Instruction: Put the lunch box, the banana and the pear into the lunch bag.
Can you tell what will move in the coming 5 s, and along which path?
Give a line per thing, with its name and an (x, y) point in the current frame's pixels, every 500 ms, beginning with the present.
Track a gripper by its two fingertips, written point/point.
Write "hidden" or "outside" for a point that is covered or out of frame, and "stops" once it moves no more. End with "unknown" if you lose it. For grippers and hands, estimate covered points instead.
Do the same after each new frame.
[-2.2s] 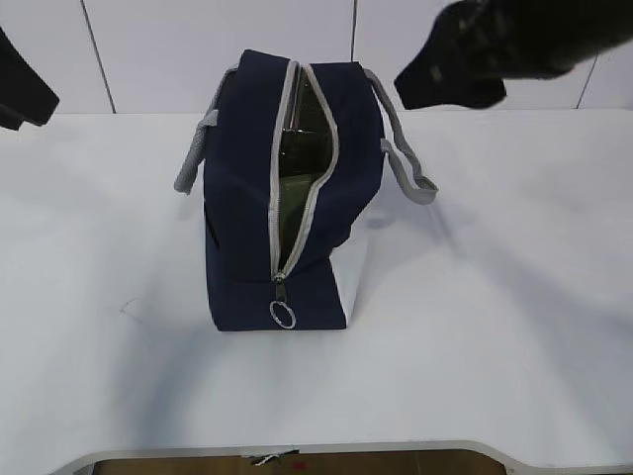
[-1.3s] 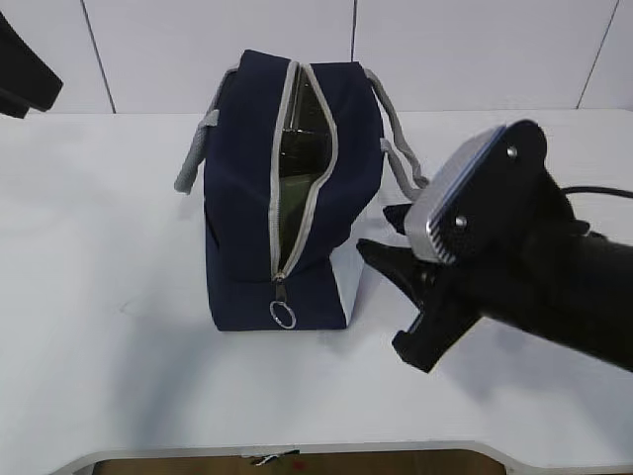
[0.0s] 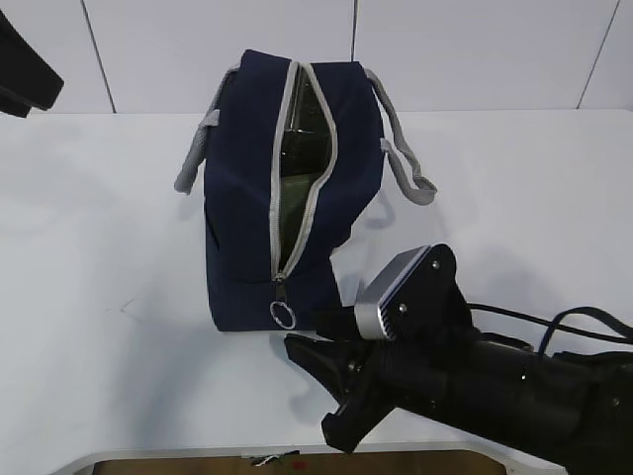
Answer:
navy and white lunch bag: (287, 190) (287, 190) (287, 190) (287, 190) (287, 190) (287, 190) (287, 190) (290, 187) (276, 177) (267, 164) (266, 165)
robot's left gripper: (32, 104)/(53, 98) (32, 104)/(53, 98) (32, 104)/(53, 98) (32, 104)/(53, 98) (36, 102)/(56, 95) (38, 100)/(59, 93) (39, 100)/(59, 93) (37, 102)/(57, 94) (18, 114)/(40, 111) (84, 177)/(111, 180) (175, 144)/(206, 147)
robot's right gripper: (278, 342)/(302, 318) (267, 337)/(291, 315) (261, 324)/(284, 303) (266, 330)/(287, 311) (273, 319)/(277, 315) (274, 322)/(275, 321) (282, 296)/(284, 295) (294, 215)/(296, 214) (278, 85)/(279, 84) (258, 40)/(260, 39) (257, 39)/(259, 38)

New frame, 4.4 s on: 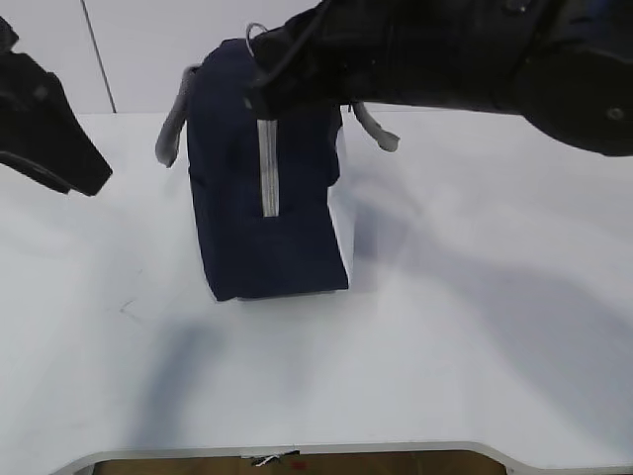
navy and white lunch bag: (267, 164) (266, 165) (265, 166) (250, 178) (239, 189) (235, 194) (234, 196) (235, 195) (232, 199) (226, 201) (226, 201)
robot's left gripper: (75, 175)/(97, 177) (156, 138)/(187, 140) (213, 144)/(220, 145) (174, 167)/(174, 167) (148, 186)/(149, 186) (144, 194)/(145, 195) (143, 198)/(143, 198) (144, 196)/(144, 196) (132, 179)/(144, 187) (124, 53)/(154, 63) (209, 62)/(236, 65)
robot's right gripper: (260, 44)/(261, 44) (257, 39)/(259, 38) (257, 39)/(259, 39) (253, 30)/(255, 29) (265, 18)/(266, 17) (307, 10)/(309, 9) (316, 26)/(317, 25) (335, 34)/(336, 34) (328, 31)/(330, 30) (323, 46)/(324, 46) (323, 47)/(324, 47)

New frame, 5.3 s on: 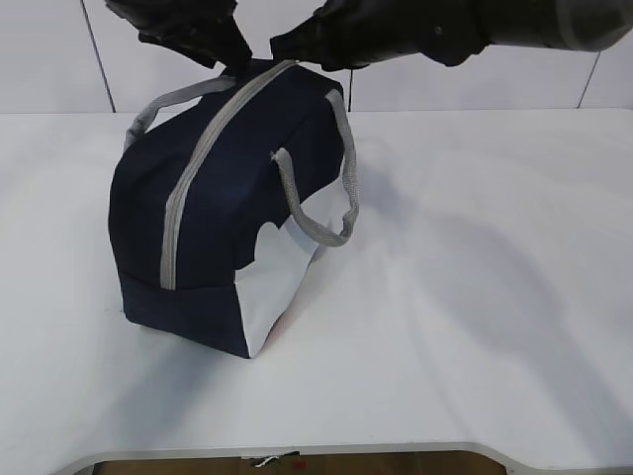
navy and white lunch bag: (226, 201) (226, 202) (229, 197) (233, 194) (233, 194) (235, 191) (238, 186) (238, 188) (237, 189) (236, 186) (230, 183)
robot's left gripper: (221, 57)/(247, 60) (237, 78)/(241, 79) (240, 79)/(241, 80) (240, 71)/(241, 71) (235, 69)/(237, 70) (232, 62)/(233, 62) (232, 51)/(236, 53) (213, 44)/(233, 51) (193, 82)/(212, 88) (208, 106)/(209, 106) (193, 67)/(193, 67)
robot's right gripper: (323, 48)/(324, 47) (323, 48)/(324, 48) (328, 47)/(330, 47) (331, 62)/(333, 62) (327, 77)/(328, 77) (325, 85)/(327, 85) (335, 54)/(337, 54) (345, 56)/(346, 56) (345, 55)/(347, 56) (345, 53)/(346, 53) (353, 74)/(355, 74)

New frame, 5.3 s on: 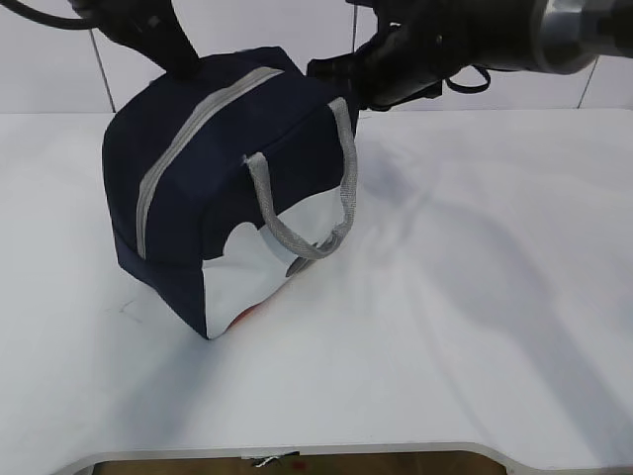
robot's left gripper: (189, 67)/(189, 67) (188, 69)/(188, 69) (191, 69)/(191, 69) (191, 69)/(191, 69) (192, 69)/(192, 69) (192, 69)/(192, 69) (182, 72)/(183, 72) (154, 73)/(170, 80) (129, 63)/(160, 74) outside/(119, 8) outside
robot's right gripper: (353, 98)/(355, 99) (355, 113)/(356, 113) (358, 126)/(359, 126) (356, 123)/(358, 123) (357, 122)/(360, 122) (350, 87)/(378, 87) (374, 37)/(405, 32) (405, 30)/(438, 21) outside outside (519, 5)/outside

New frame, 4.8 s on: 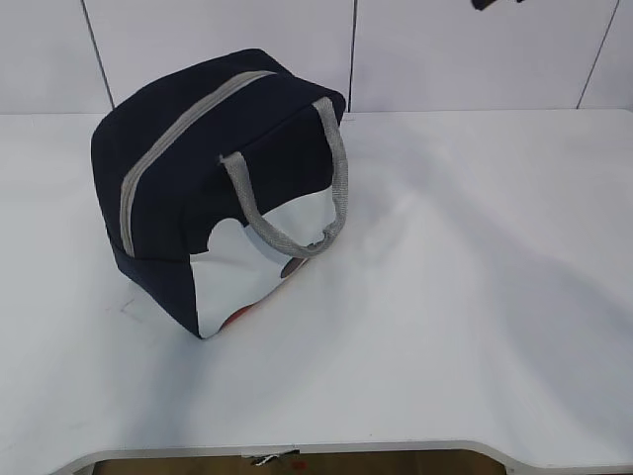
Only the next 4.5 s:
robot's right gripper: outside (631, 56)/outside outside outside stops

